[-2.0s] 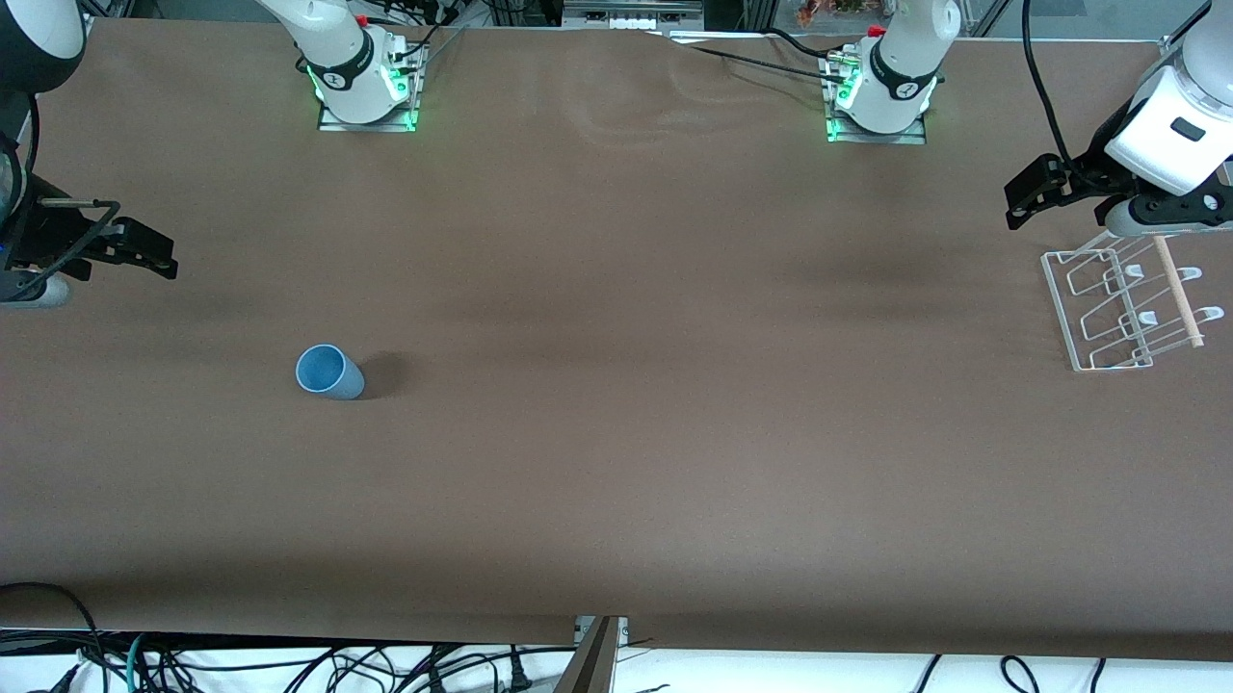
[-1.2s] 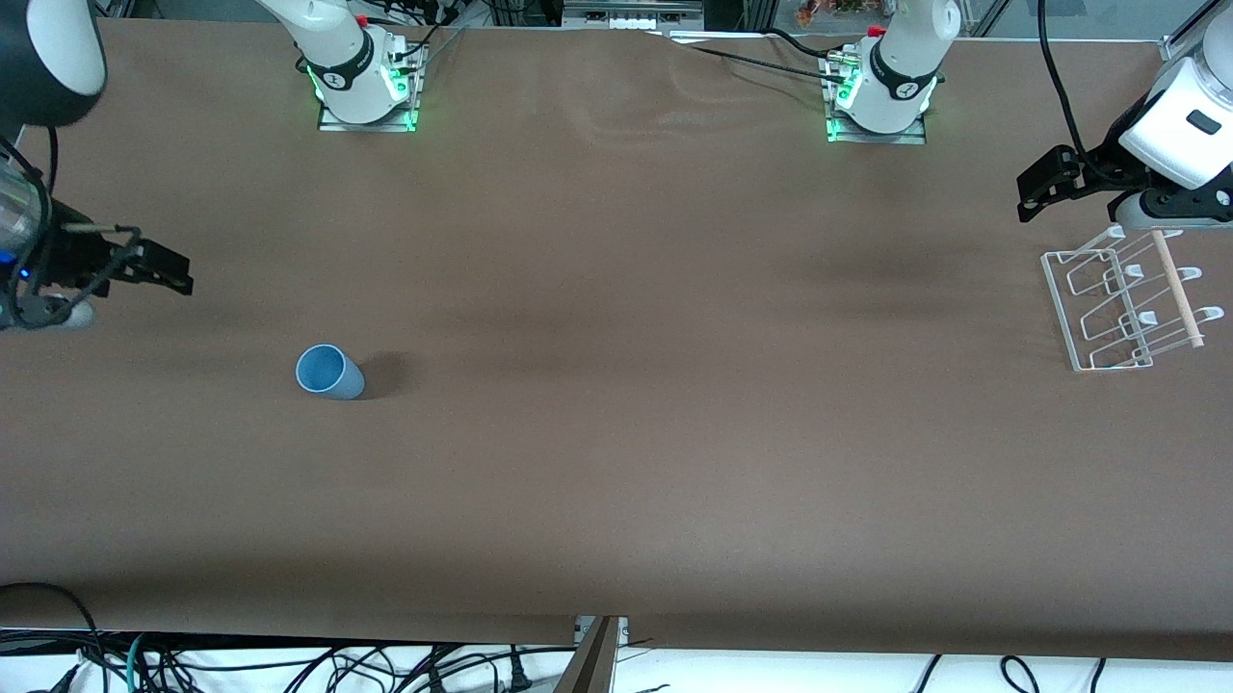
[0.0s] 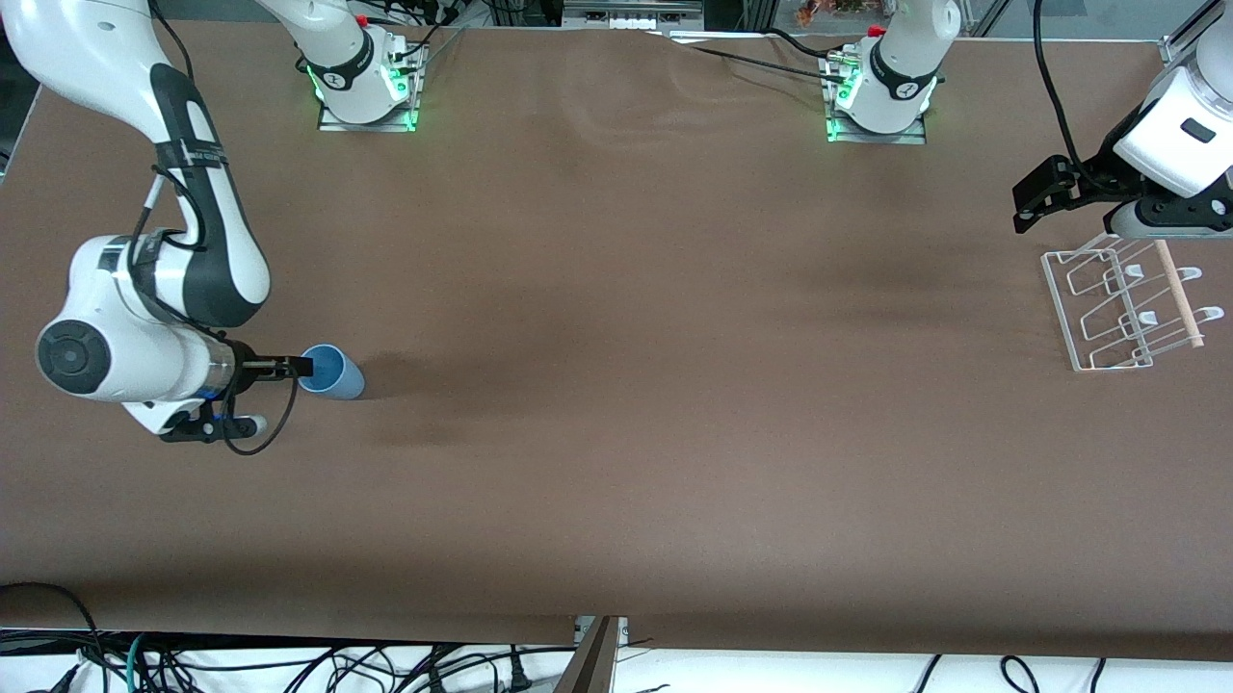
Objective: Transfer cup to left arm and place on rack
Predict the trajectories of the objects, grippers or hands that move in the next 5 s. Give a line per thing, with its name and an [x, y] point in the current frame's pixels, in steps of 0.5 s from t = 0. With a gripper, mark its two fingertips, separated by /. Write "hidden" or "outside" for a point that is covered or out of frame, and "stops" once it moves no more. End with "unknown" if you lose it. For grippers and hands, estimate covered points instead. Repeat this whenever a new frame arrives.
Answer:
blue plastic cup: [329, 372] [329, 372] [332, 373] [354, 384] [416, 394] [507, 378] [612, 346] [656, 316] [672, 299] [674, 298] [648, 322]
robot's left gripper: [1020, 223]/[1101, 225] [1008, 221]/[1090, 225] [1005, 221]/[1086, 225] [1001, 220]/[1082, 225] [1001, 221]/[1082, 226] [1001, 222]/[1083, 226] [943, 233]/[1024, 246] [884, 292]/[959, 324] [738, 298]/[796, 347] [714, 301]/[761, 353] [722, 293]/[765, 346]
robot's right gripper: [249, 372]/[304, 370] [268, 368]/[321, 365] [292, 367]/[318, 366] [326, 380]/[328, 380] [393, 393]/[395, 394] [483, 370]/[485, 371] [598, 336]/[600, 337] [636, 308]/[638, 309] [652, 292]/[654, 293] [655, 290]/[657, 291] [619, 322]/[620, 323]

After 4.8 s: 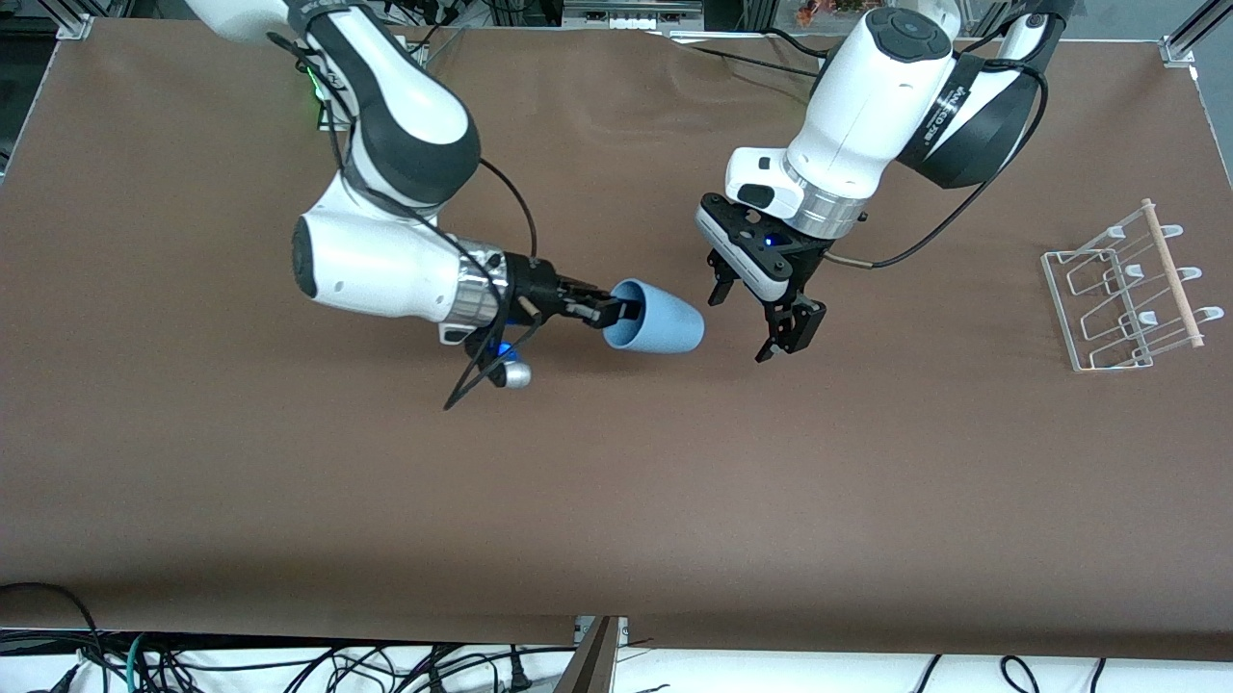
blue plastic cup: [653, 318] [638, 329] [640, 325] [646, 317] [652, 309] [698, 313] [768, 325] [901, 283] [998, 249] [1065, 223] [1132, 197]
robot's left gripper: [715, 299]/[759, 351] [722, 288]/[765, 340] [673, 284]/[711, 336] [656, 286]/[694, 339] [644, 292]/[676, 339] [650, 294]/[681, 338] [758, 301]/[800, 344] [878, 255]/[924, 292] [1028, 192]/[1083, 215] [1101, 183]/[1156, 200] [1135, 173]/[1188, 190]
robot's right gripper: [635, 308]/[638, 309] [620, 320]/[622, 321] [622, 317]/[624, 318] [634, 306]/[636, 307] [638, 297]/[640, 299] [640, 296]/[644, 298] [555, 317]/[583, 339] [423, 340]/[468, 360] [226, 340]/[290, 338] [116, 290]/[198, 287] [80, 264]/[163, 262]

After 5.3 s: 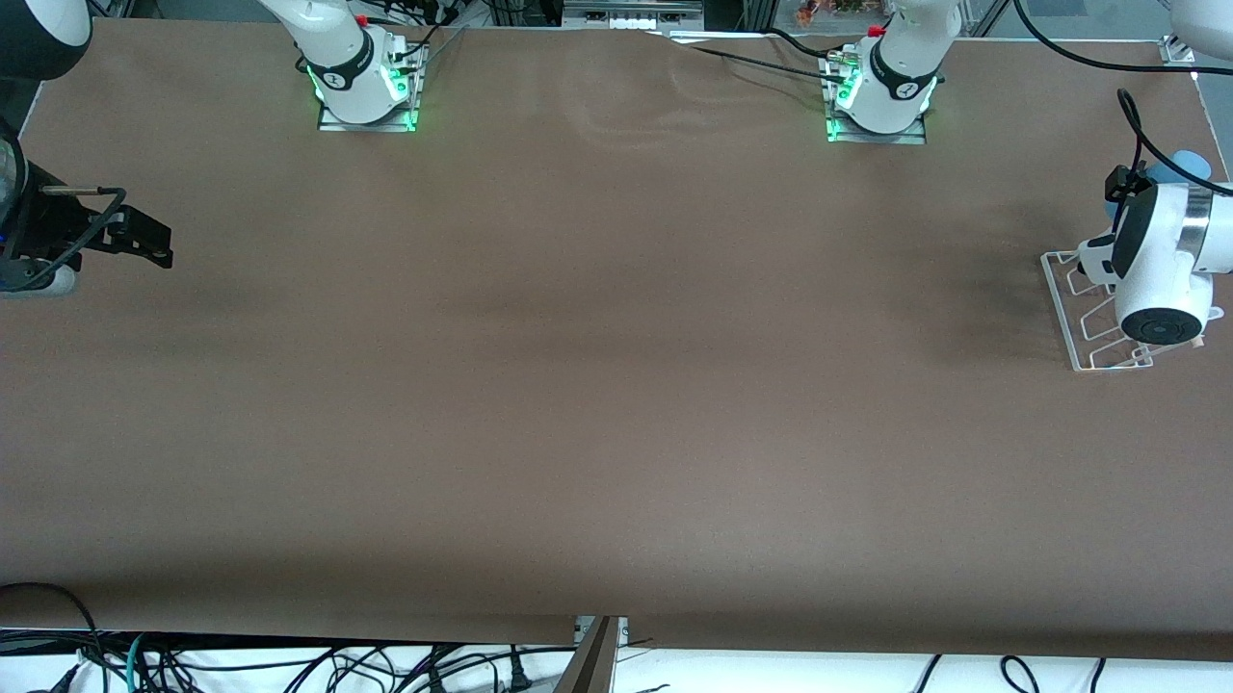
blue plastic cup: [1168, 183] [1150, 193] [1139, 202] [1124, 219] [1091, 245] stops
robot's left gripper: [1138, 168]/[1190, 185] [1125, 176]/[1173, 194] [1119, 186]/[1165, 206] [1119, 191]/[1172, 213] [1147, 203]/[1214, 223] [1163, 235]/outside [1120, 230]/[1213, 248] [1041, 250]/[1127, 258] [1089, 212]/[1177, 214] [1089, 192]/[1171, 193] [1061, 196]/[1142, 197]

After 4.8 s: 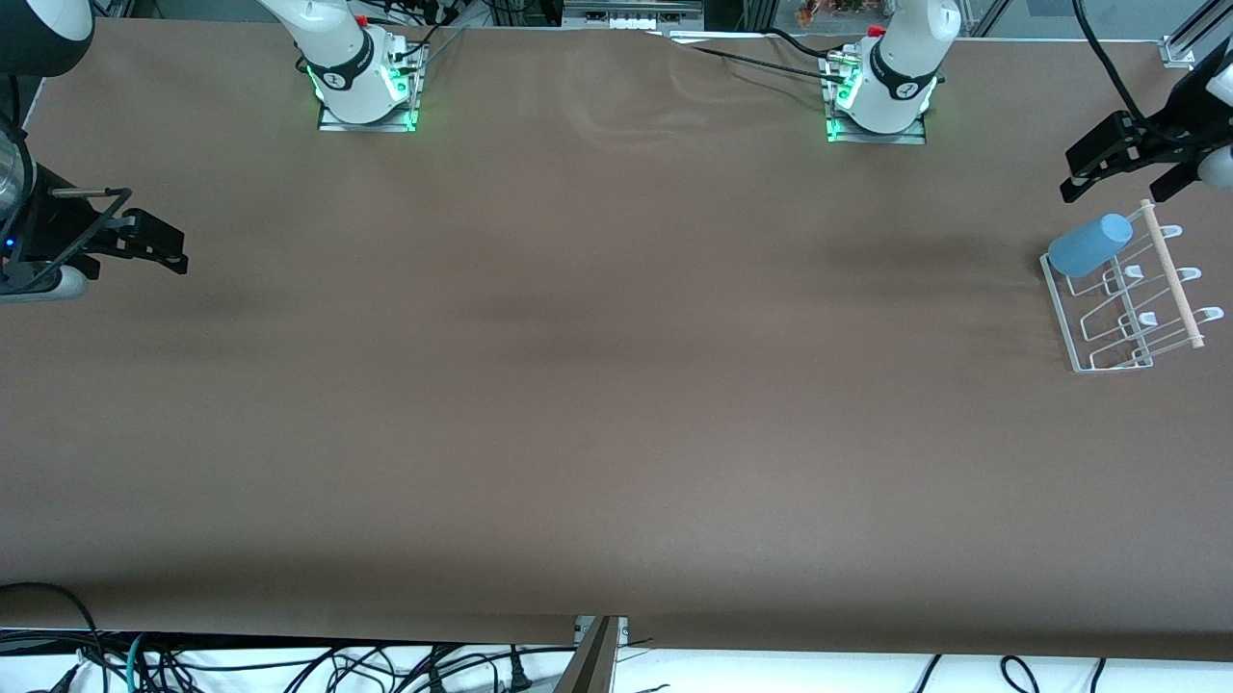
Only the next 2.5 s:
robot's left gripper: [1067, 194]/[1148, 195] [1054, 196]/[1134, 197] [1051, 195]/[1131, 196] [1050, 196]/[1130, 197] [1043, 200]/[1123, 201] [1041, 205]/[1120, 206]

